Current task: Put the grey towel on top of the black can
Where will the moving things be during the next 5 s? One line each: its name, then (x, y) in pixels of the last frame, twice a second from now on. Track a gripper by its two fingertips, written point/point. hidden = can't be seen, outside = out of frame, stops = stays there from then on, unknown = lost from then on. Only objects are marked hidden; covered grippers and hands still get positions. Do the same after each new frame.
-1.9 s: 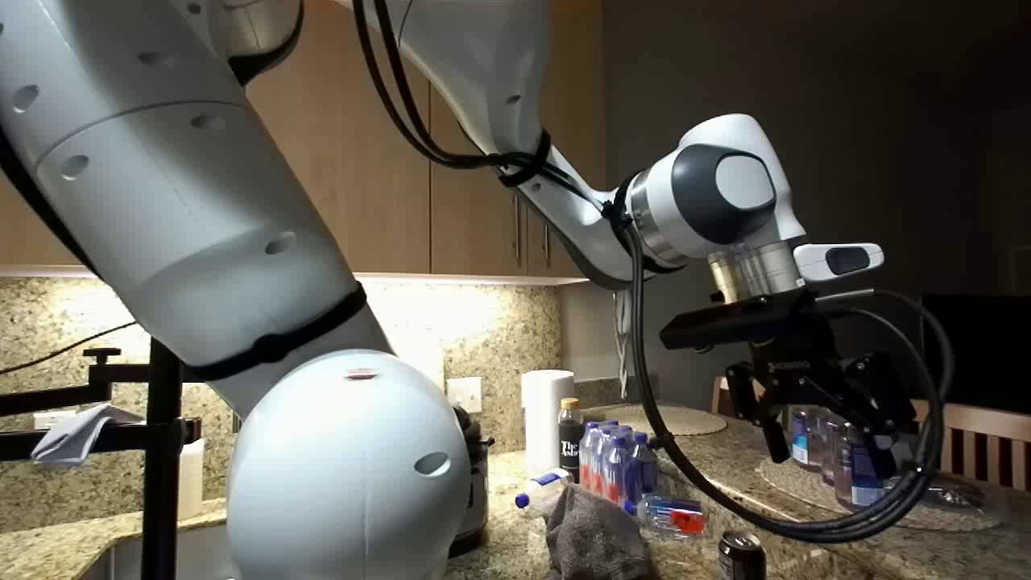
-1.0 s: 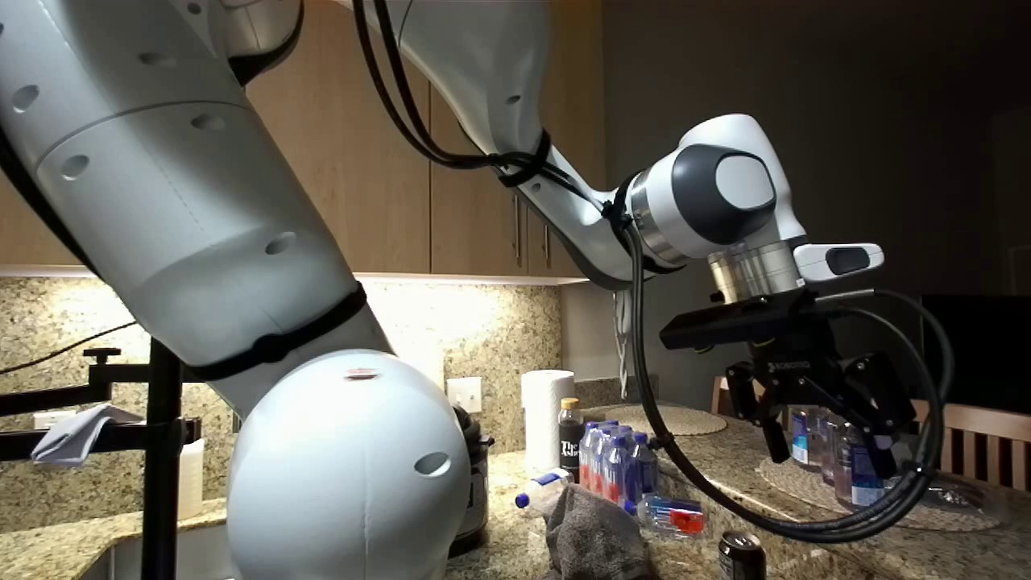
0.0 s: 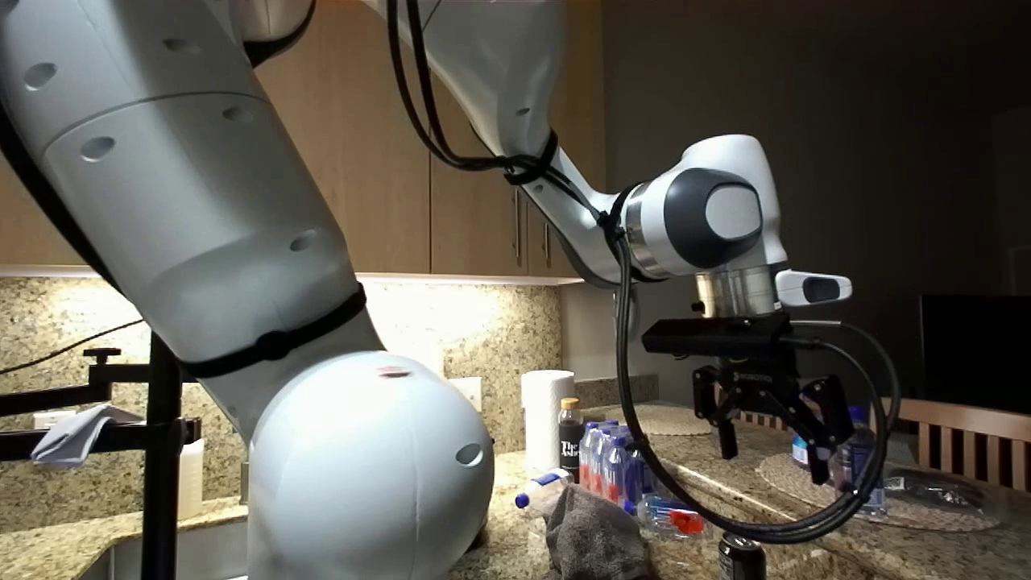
gripper: (818, 480)/(735, 458) (753, 446)/(686, 430) (685, 427)/(628, 420) (669, 436)/(614, 430) (641, 433)/(589, 428) (614, 444)/(566, 443) (600, 493)/(554, 494) (591, 520)/(544, 523) (598, 535)/(569, 541) (589, 551)/(582, 552) (599, 520)/(595, 520)

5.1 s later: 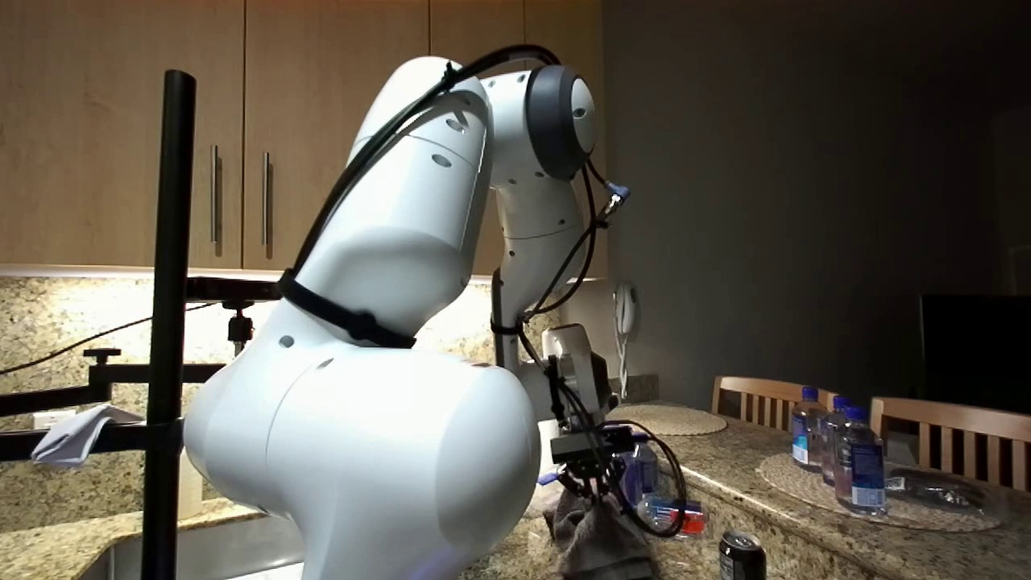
grey towel: (598, 536) (612, 497) (646, 468) (708, 460) (764, 467) (749, 507) (734, 537) (727, 553) (732, 559) stops
gripper: (601, 511)/(597, 512) (614, 454)/(610, 455) (646, 422)/(641, 423) (723, 402)/(718, 403) (767, 413)/(761, 414) (759, 454)/(753, 455) (741, 496)/(735, 496) (723, 521)/(714, 520) (734, 528)/(693, 520) (747, 520)/(682, 508) (746, 491)/(683, 483)

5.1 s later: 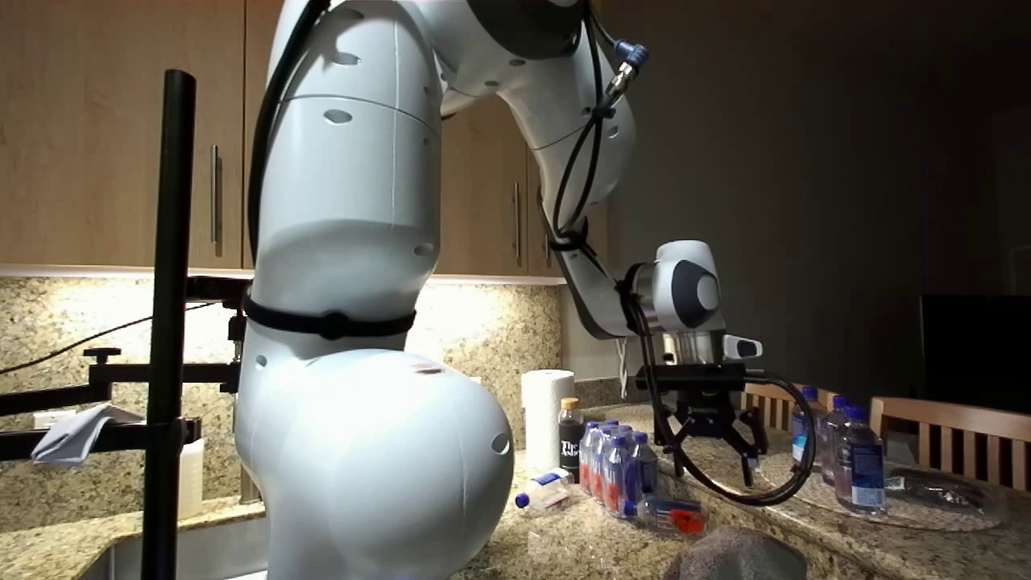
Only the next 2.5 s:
gripper: (746, 484)/(683, 476) (746, 418)/(687, 418) (718, 403)/(659, 399) (729, 404)/(666, 399) (728, 426)/(663, 417) (726, 447)/(659, 433)

